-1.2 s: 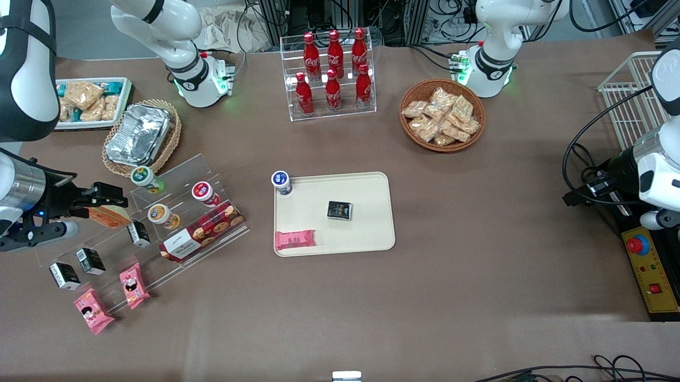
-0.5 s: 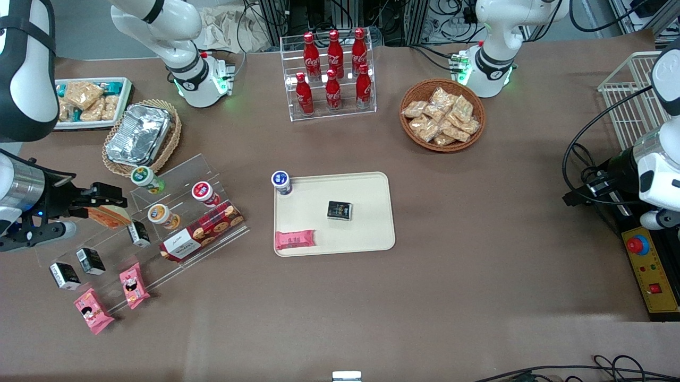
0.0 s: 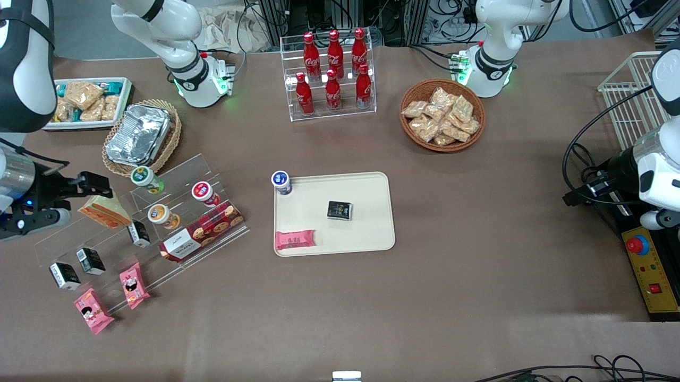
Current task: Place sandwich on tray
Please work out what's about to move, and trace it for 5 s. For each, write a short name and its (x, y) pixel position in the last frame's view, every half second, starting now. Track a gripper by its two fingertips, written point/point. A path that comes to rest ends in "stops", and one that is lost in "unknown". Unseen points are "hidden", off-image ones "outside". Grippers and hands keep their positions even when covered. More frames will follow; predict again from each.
wrapped triangular sandwich: (104, 208) (104, 208) (104, 208) (101, 209) (98, 209) (96, 210) (129, 209) (245, 205) (326, 213) (346, 229) (347, 234)
left gripper: (113, 193)/(108, 181) (94, 192)/(89, 180) (100, 195)/(96, 185) (96, 197)/(92, 185) (93, 199)/(89, 186) (89, 202)/(85, 187) (113, 196)/(112, 181) (232, 205)/(239, 189) (318, 216)/(324, 202) (341, 231)/(347, 217) (324, 232)/(331, 216)

